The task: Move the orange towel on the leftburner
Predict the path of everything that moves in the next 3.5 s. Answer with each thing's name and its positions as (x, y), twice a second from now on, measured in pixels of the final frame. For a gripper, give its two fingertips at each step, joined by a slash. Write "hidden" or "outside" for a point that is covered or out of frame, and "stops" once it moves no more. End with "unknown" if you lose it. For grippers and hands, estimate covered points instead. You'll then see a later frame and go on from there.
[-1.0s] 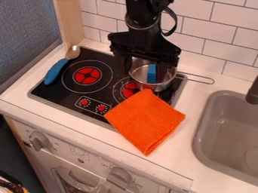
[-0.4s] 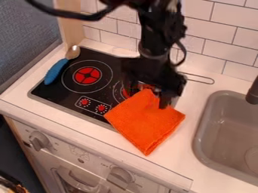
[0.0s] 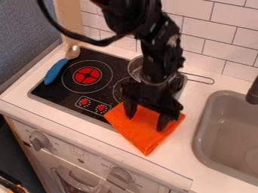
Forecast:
orange towel: (145, 120) (143, 119) (130, 108) (114, 90) (105, 77) (99, 69) (94, 66) (93, 66)
steel pan with wire handle: (154, 73) (154, 73) (154, 73) (157, 71) (160, 70) stops
black robot gripper: (130, 118)/(160, 131) (126, 119)/(155, 131) (112, 110)/(139, 118) (98, 91)/(123, 97) (91, 77)/(115, 81) (85, 67)/(109, 72) (79, 65)/(102, 69) (70, 50)/(95, 54)

